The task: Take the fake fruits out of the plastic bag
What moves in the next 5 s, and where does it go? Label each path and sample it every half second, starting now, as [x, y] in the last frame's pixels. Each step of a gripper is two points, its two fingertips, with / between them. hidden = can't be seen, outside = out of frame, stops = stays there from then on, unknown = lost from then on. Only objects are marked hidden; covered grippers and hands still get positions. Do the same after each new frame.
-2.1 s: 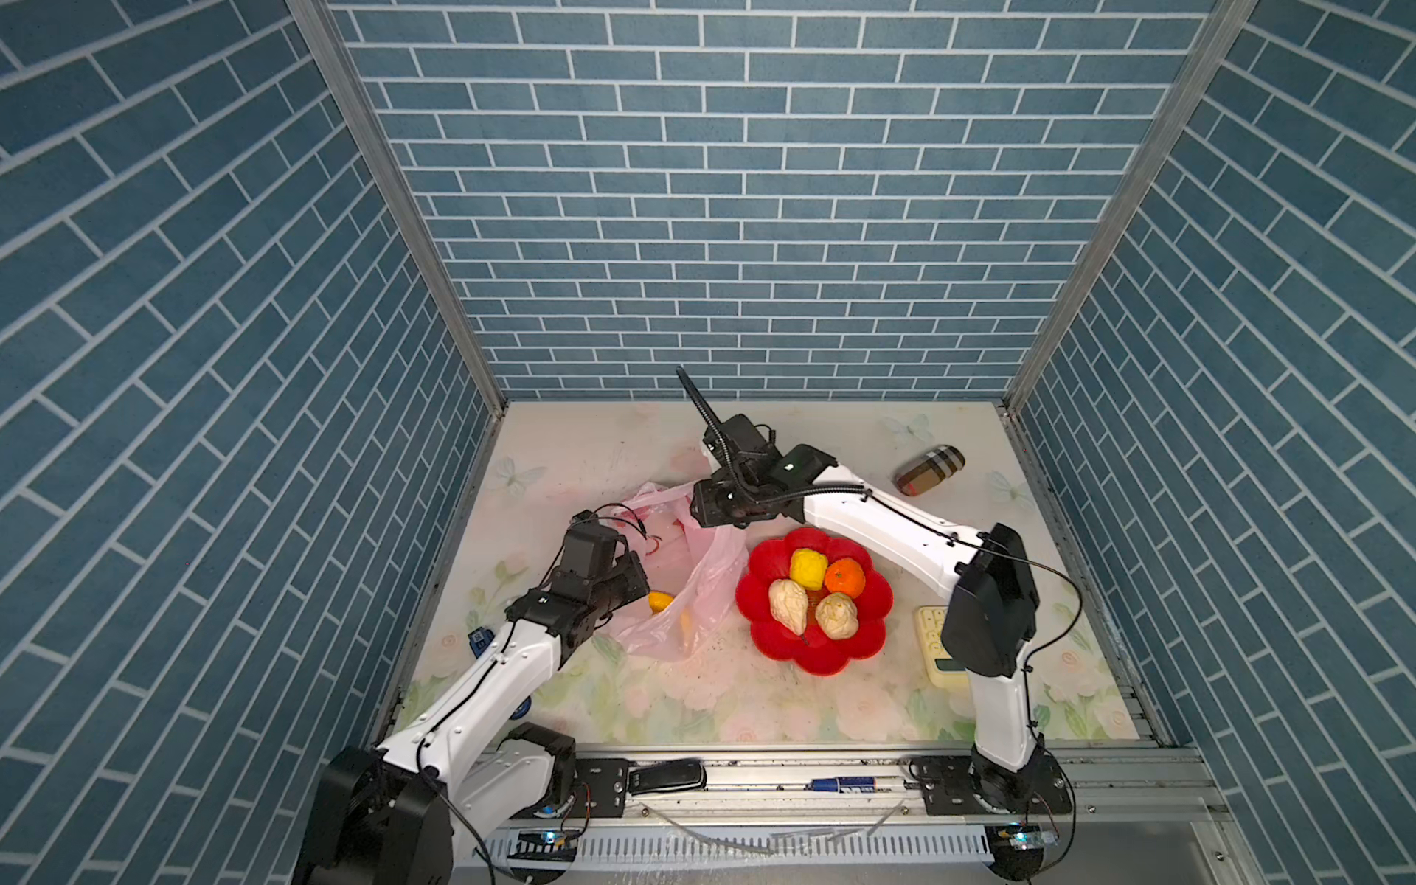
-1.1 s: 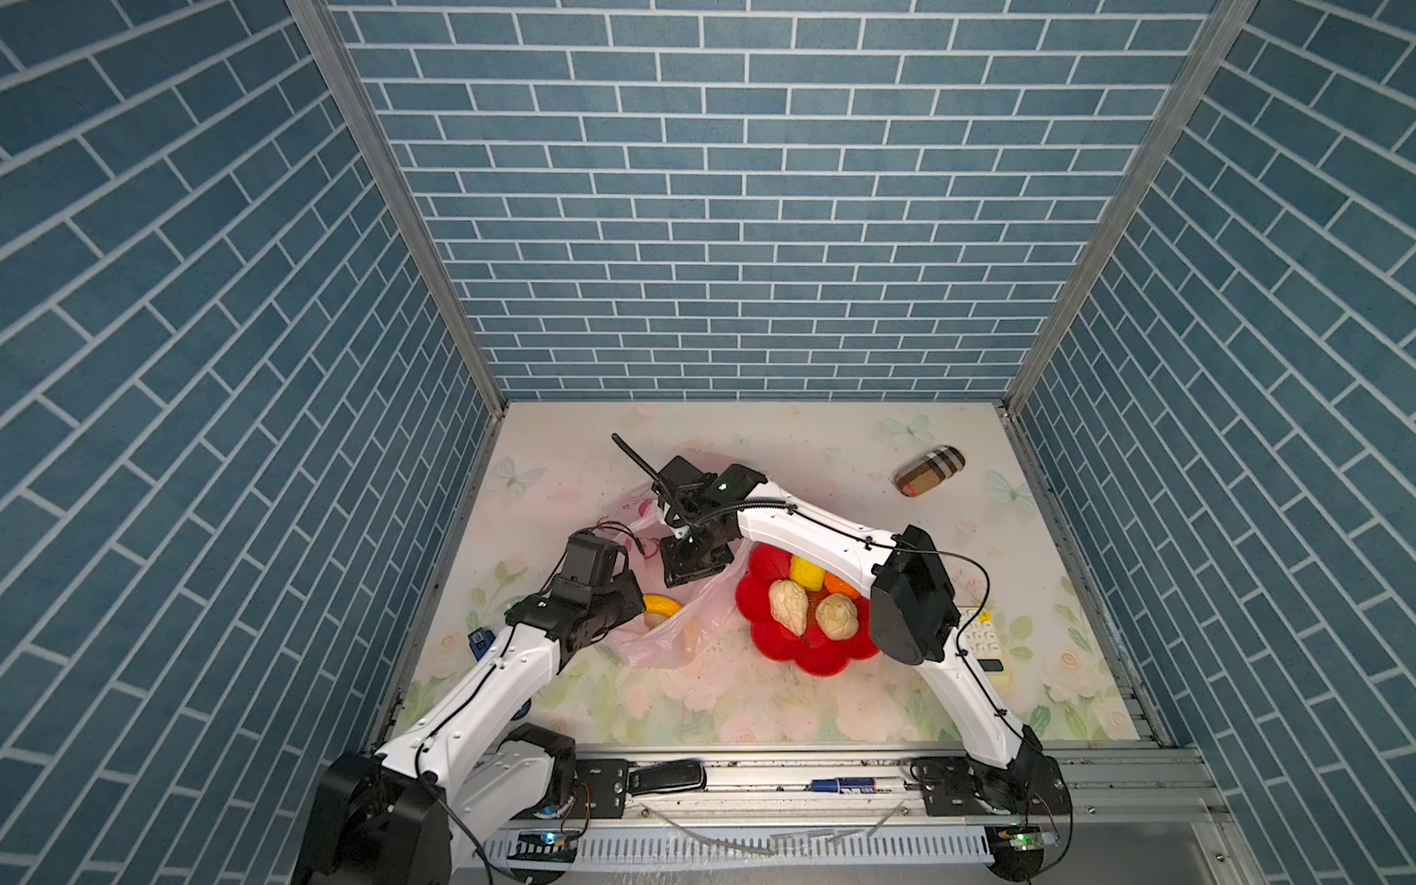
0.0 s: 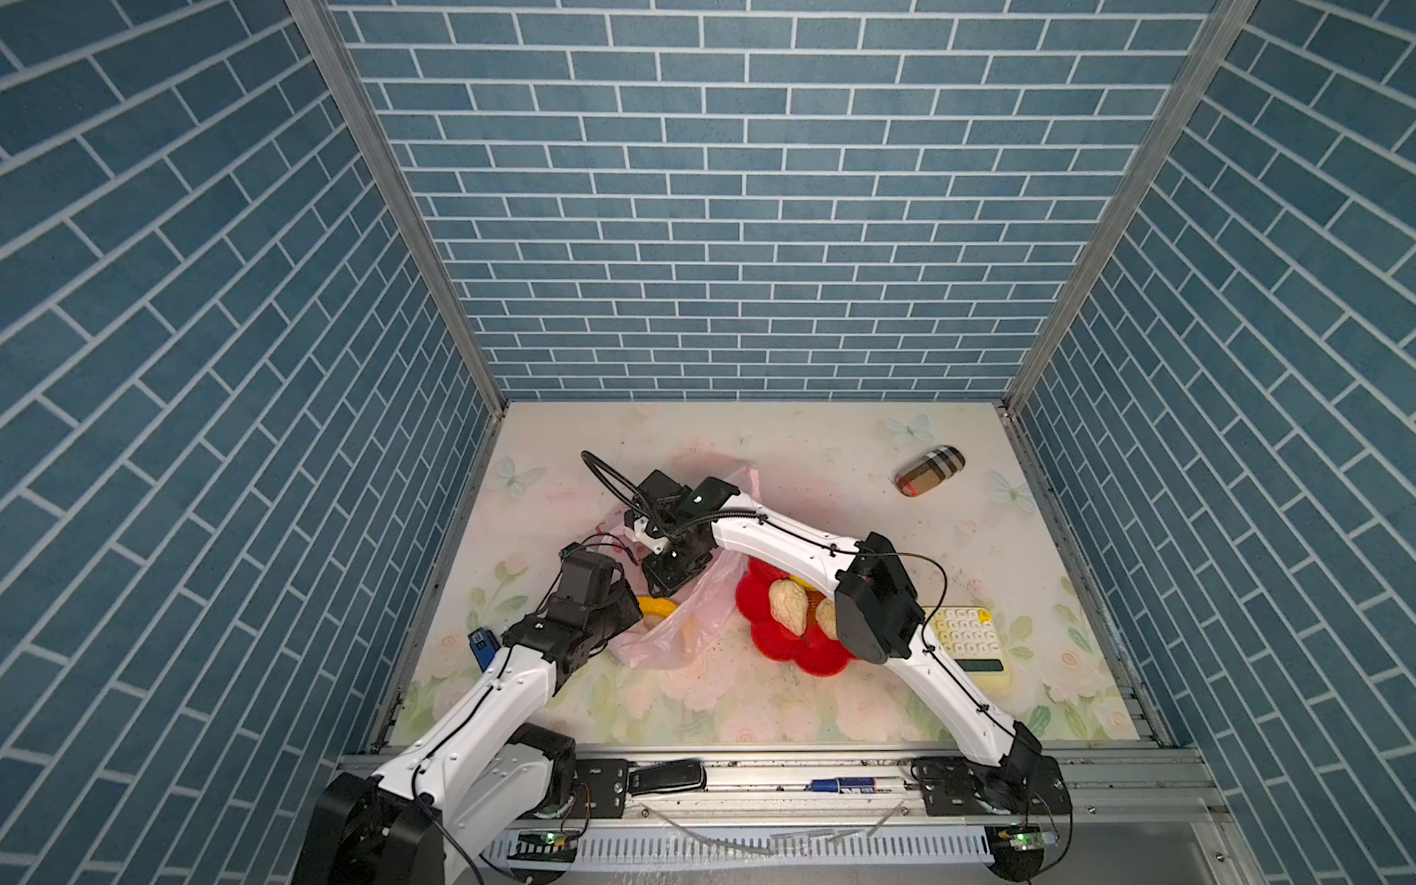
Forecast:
yellow banana: [651, 608] [651, 607] [653, 601] [654, 597] [658, 583] [660, 564] [660, 550] [659, 543] [658, 536] [655, 529] [653, 524]
right gripper: [646, 586]/[668, 602] [642, 594]/[663, 611] [647, 597]/[660, 612] [651, 593]/[663, 609] [657, 581]/[670, 598] [664, 563]/[678, 582] [668, 551]/[682, 571] [667, 545]/[680, 564] [664, 536]/[677, 556] [661, 528]/[673, 549] [658, 521]/[669, 543]

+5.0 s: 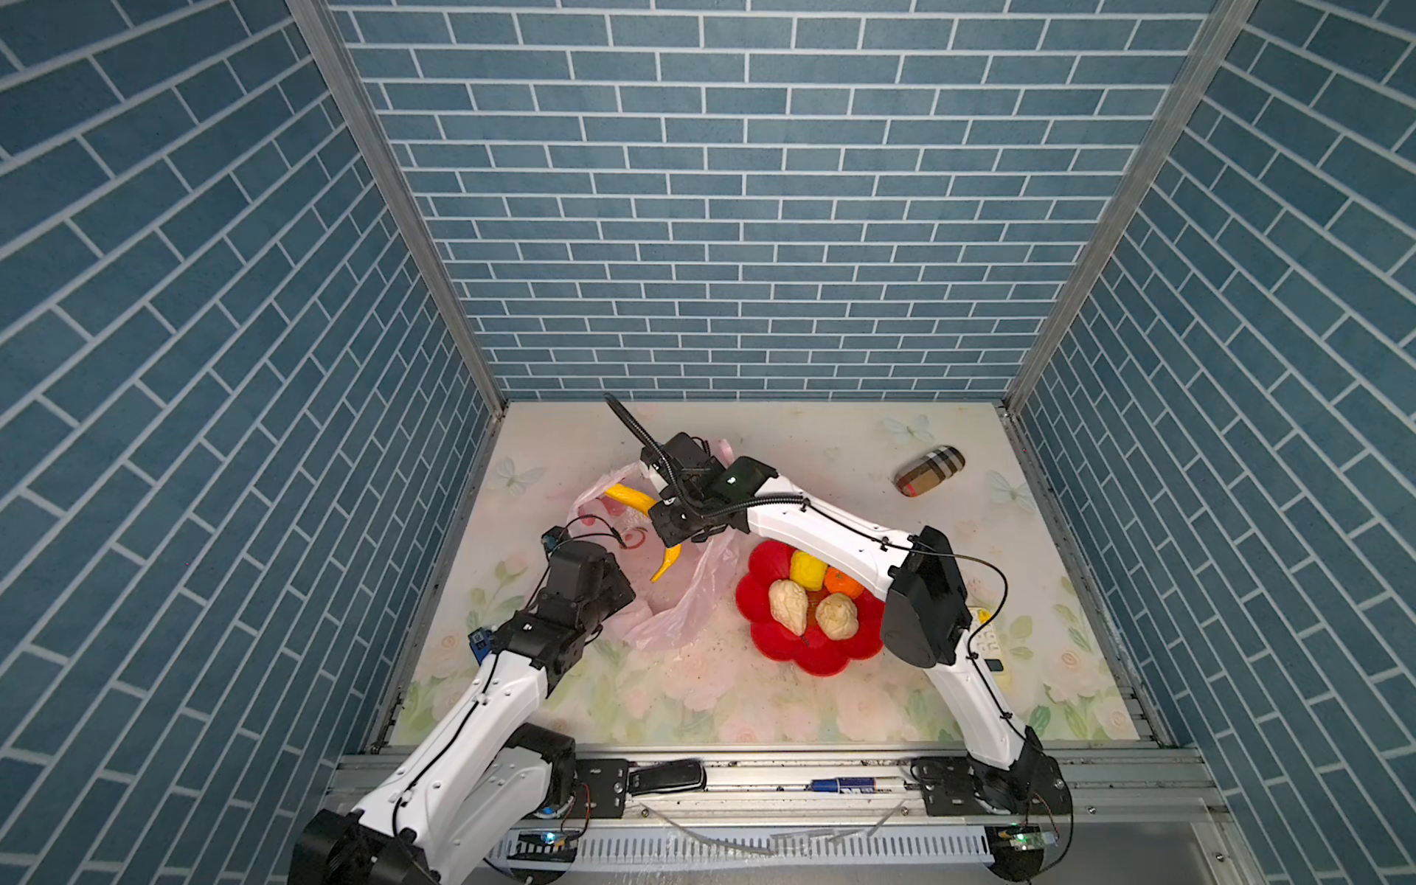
yellow banana: [653, 522] [657, 542] [709, 545] [778, 552] [850, 575] [856, 599] [854, 608] stops
right gripper: [657, 520]/[668, 542] [666, 535]/[675, 555] [718, 541]/[725, 562] [785, 552]/[792, 574] [853, 577]/[861, 599] [854, 600]/[866, 618] [854, 611]/[870, 624] [851, 610]/[870, 625] [850, 607]/[874, 627] [848, 591]/[874, 612] [815, 539]/[836, 558]

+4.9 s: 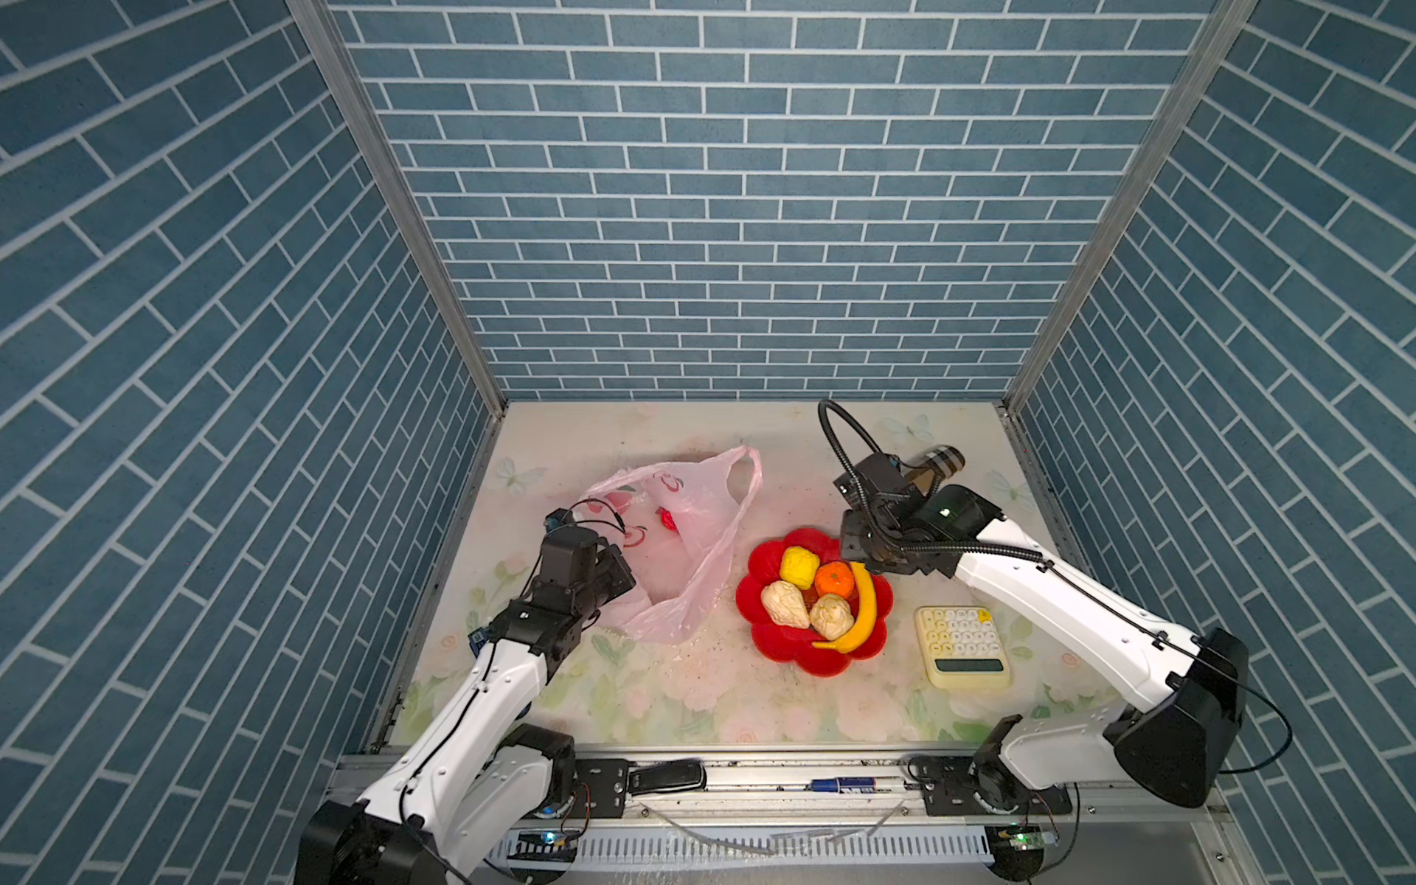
left gripper: [619, 580]/[624, 584] [615, 604]/[619, 608] [614, 607]/[618, 612] [613, 611]/[617, 615] [611, 612]/[616, 617] [612, 601]/[616, 605] [613, 578]/[617, 583] [613, 554]/[617, 559] [609, 551]/[613, 556] [603, 588]/[607, 592] [597, 617]/[602, 622]
right gripper: [843, 546]/[867, 564] [701, 511]/[710, 535] [673, 530]/[683, 553] [644, 549]/[655, 571] [652, 546]/[663, 566] [655, 543]/[666, 563] [652, 537]/[664, 558] [647, 528]/[660, 551] [642, 522]/[655, 546] [632, 528]/[647, 554] [619, 535]/[637, 562]

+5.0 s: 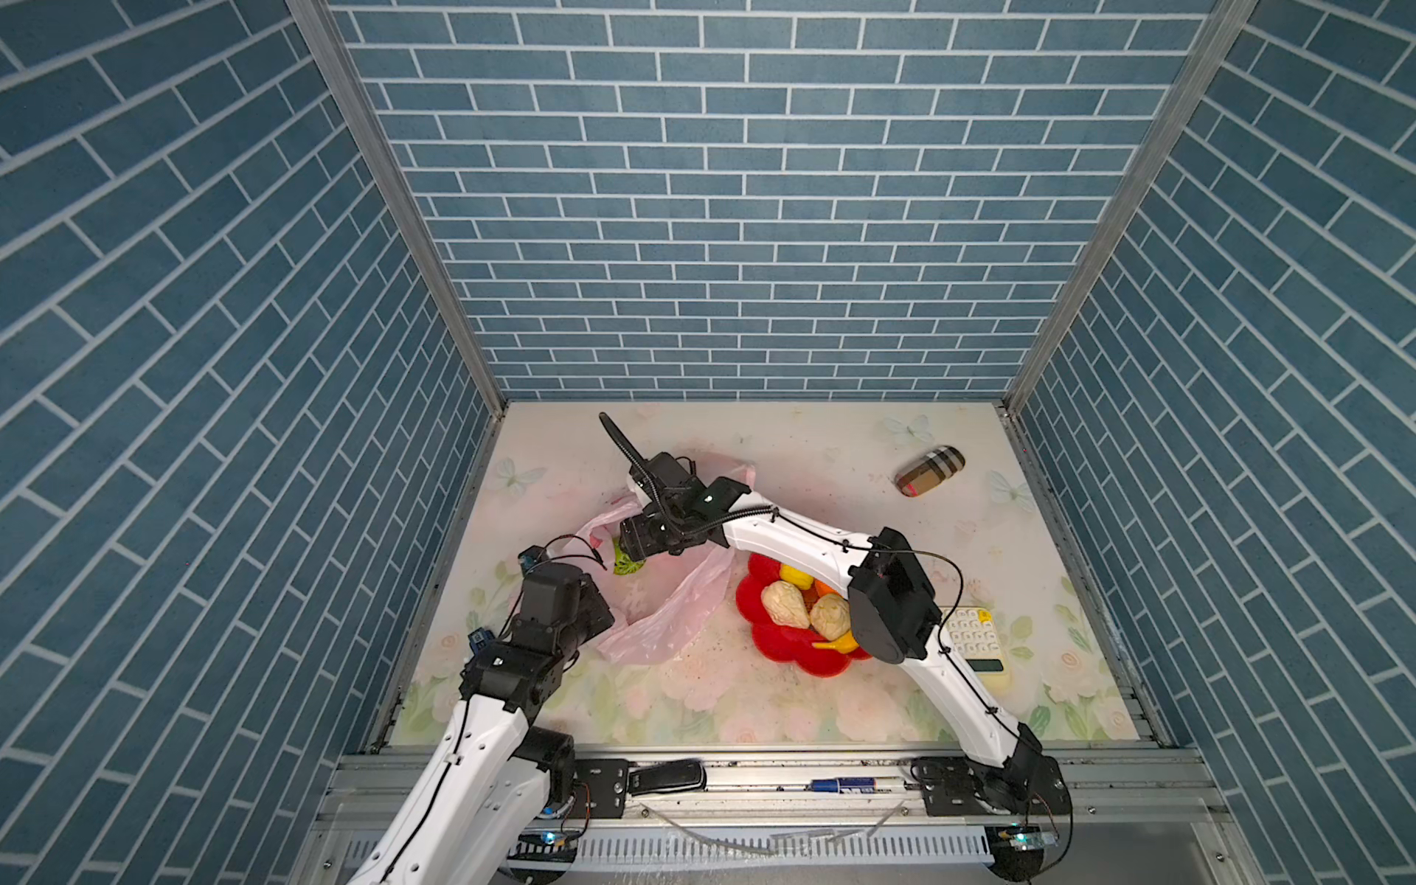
bumpy green fruit: [626, 555] [626, 555] [628, 555] [626, 553] [628, 555] [670, 569] [711, 582] [752, 595] [770, 615] [780, 625] [776, 631]
left gripper: [597, 617]/[602, 622] [597, 619]/[602, 624] [597, 619]/[602, 624] [597, 619]/[602, 624] [597, 615]/[602, 619] [601, 605]/[605, 610] [605, 596]/[609, 600] stops
right gripper: [619, 535]/[637, 562] [613, 542]/[631, 569] [613, 544]/[631, 571] [615, 544]/[631, 569] [617, 544]/[633, 569] [659, 558]/[674, 583] [700, 572]/[715, 598] [741, 586]/[757, 613] [759, 604]/[775, 631] [767, 614]/[785, 641] [763, 620]/[781, 647]

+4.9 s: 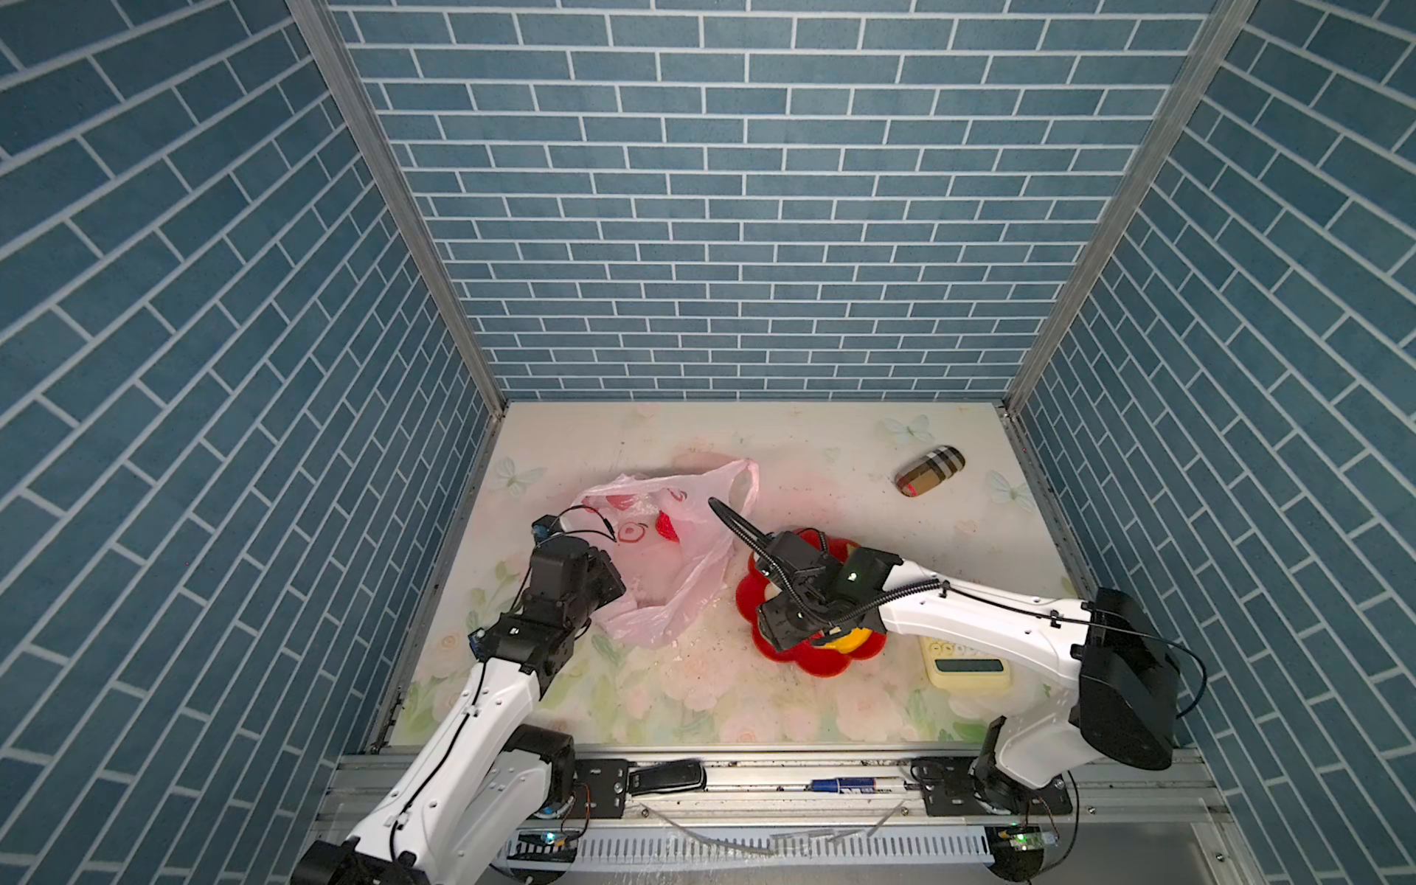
right gripper: [763, 619]/[781, 646] [762, 623]/[780, 651] [759, 626]/[779, 656] [754, 624]/[783, 658] [756, 610]/[782, 645] [721, 575]/[741, 607] [685, 539]/[701, 568] [660, 512]/[671, 538] [667, 512]/[674, 532] [663, 505]/[668, 520] [659, 500]/[662, 510]

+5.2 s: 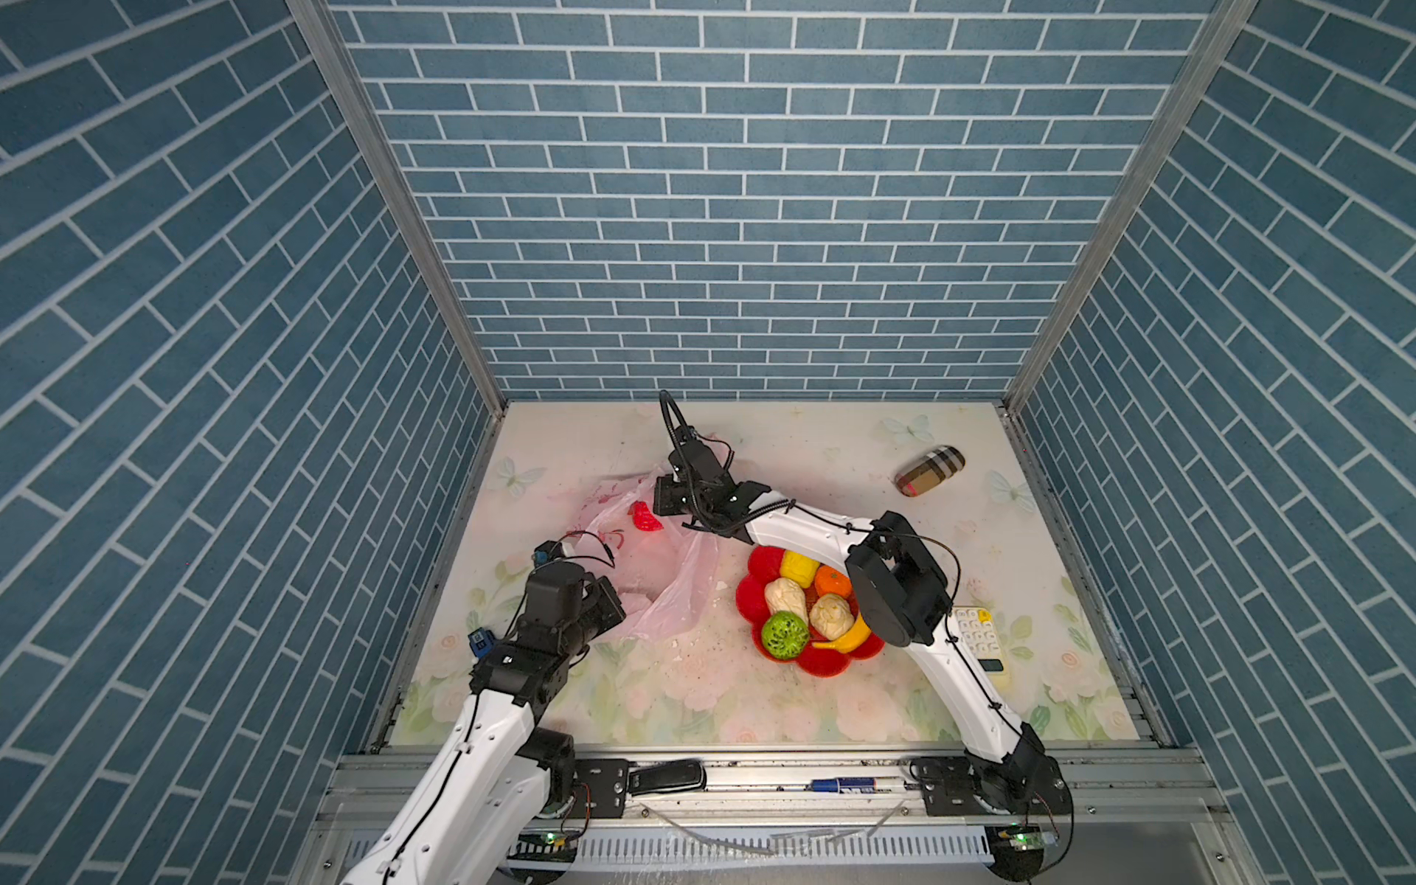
red fruit: [646, 516] [650, 516] [648, 533] [648, 552] stops
right gripper: [657, 498]/[659, 507] [655, 490]/[658, 499] [647, 488]/[653, 500] [653, 494]/[663, 518] [663, 505]/[678, 530] [670, 518]/[687, 543] [635, 543]/[655, 567] stops

